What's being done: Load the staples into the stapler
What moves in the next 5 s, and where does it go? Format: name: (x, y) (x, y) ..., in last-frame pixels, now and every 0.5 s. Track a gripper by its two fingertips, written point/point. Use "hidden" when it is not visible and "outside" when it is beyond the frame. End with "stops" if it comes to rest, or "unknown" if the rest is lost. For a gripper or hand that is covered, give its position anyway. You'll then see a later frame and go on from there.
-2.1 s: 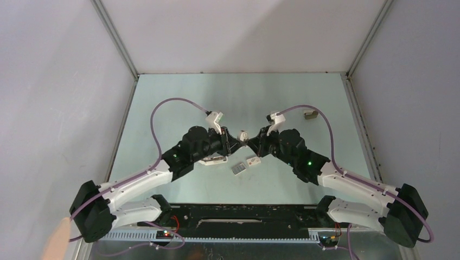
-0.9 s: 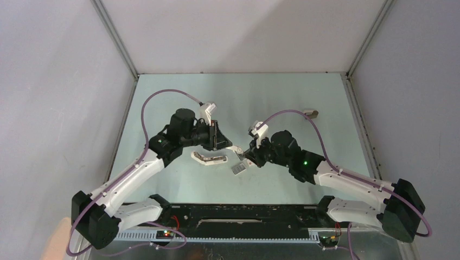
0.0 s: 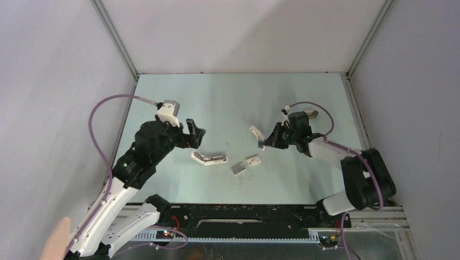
small beige stapler: (311, 114) (311, 114) (311, 114) (311, 114) (311, 114) (311, 114) (311, 114) (311, 114) (296, 113) (271, 115) (246, 124)
robot's left gripper: (184, 126)/(204, 130) (172, 130)/(194, 134) (170, 129)/(192, 133) (168, 129)/(190, 133) (164, 132)/(187, 135) (160, 133)/(183, 135) (158, 133)/(181, 134) (158, 134)/(181, 135) (168, 134)/(189, 136) (194, 134)/(210, 136) (221, 134)/(233, 137)
robot's right gripper: (264, 143)/(264, 143) (262, 141)/(262, 141) (267, 141)/(269, 142) (277, 139)/(285, 142) (300, 113)/(315, 120) (304, 113)/(316, 119) (306, 115)/(313, 118) (311, 118)/(312, 118) (297, 120)/(298, 120) (272, 119)/(273, 119) (245, 134)/(246, 134)

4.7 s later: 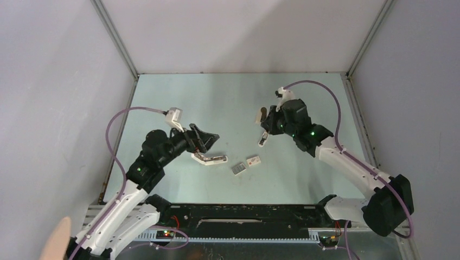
small beige stapler: (262, 116) (237, 128) (233, 129) (231, 133) (229, 142) (229, 147) (246, 138) (269, 135) (279, 133) (277, 136) (278, 138)
robot's left gripper: (204, 133)/(218, 135) (226, 136)/(237, 138) (233, 135)/(237, 136) (225, 136)/(228, 136) (214, 130)/(217, 131) (210, 128)/(220, 127) (206, 128)/(219, 129) (183, 125)/(202, 126) (164, 129)/(187, 131) stops
robot's right gripper: (263, 124)/(264, 124) (241, 136)/(242, 136) (237, 138)/(238, 137) (238, 140)/(238, 139) (235, 147)/(235, 147) (236, 157)/(237, 156) (250, 144)/(251, 144) (274, 148)/(274, 149) (279, 142)/(280, 143) (275, 148)/(275, 149) (275, 148)/(276, 152)

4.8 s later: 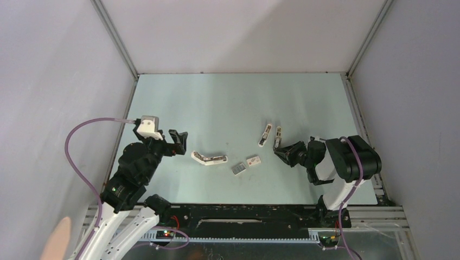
large white stapler: (209, 159) (209, 159) (209, 159) (209, 159) (209, 159) (208, 159) (210, 154) (231, 142) (234, 141) stops
robot's left gripper: (163, 130)/(186, 132) (163, 130)/(186, 132) (164, 130)/(186, 132) (164, 132)/(186, 134) (160, 132)/(183, 133) (154, 134)/(177, 133) stops
robot's right gripper: (275, 149)/(275, 151) (276, 148)/(278, 154) (271, 146)/(280, 154) (245, 151)/(259, 142) (232, 163)/(240, 148) (215, 163)/(220, 148) (218, 160)/(220, 155) (235, 153)/(239, 150) (235, 151)/(242, 148) (233, 152)/(245, 147) (232, 162)/(242, 157)

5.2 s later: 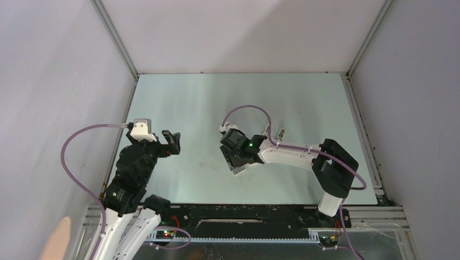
grey staple tray: (238, 169) (234, 170) (233, 172) (230, 174) (231, 173) stops
robot's right gripper: (232, 165)/(242, 159) (231, 172)/(241, 166) (233, 172)/(241, 167) (229, 173)/(237, 167) (232, 171)/(239, 165) (233, 169)/(238, 165) (233, 171)/(238, 168) (235, 172)/(238, 170) (240, 171)/(241, 170) (252, 175)/(253, 174) (250, 176)/(255, 173)

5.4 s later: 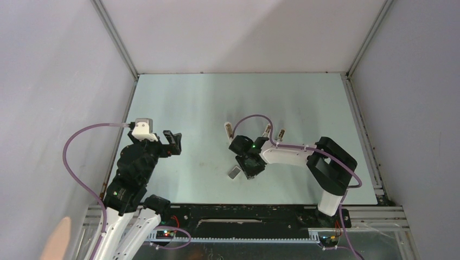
robot's right gripper: (250, 177)/(255, 174) (249, 174)/(252, 172) (250, 173)/(251, 172) (243, 156)/(244, 155) (235, 144)/(236, 143) stops

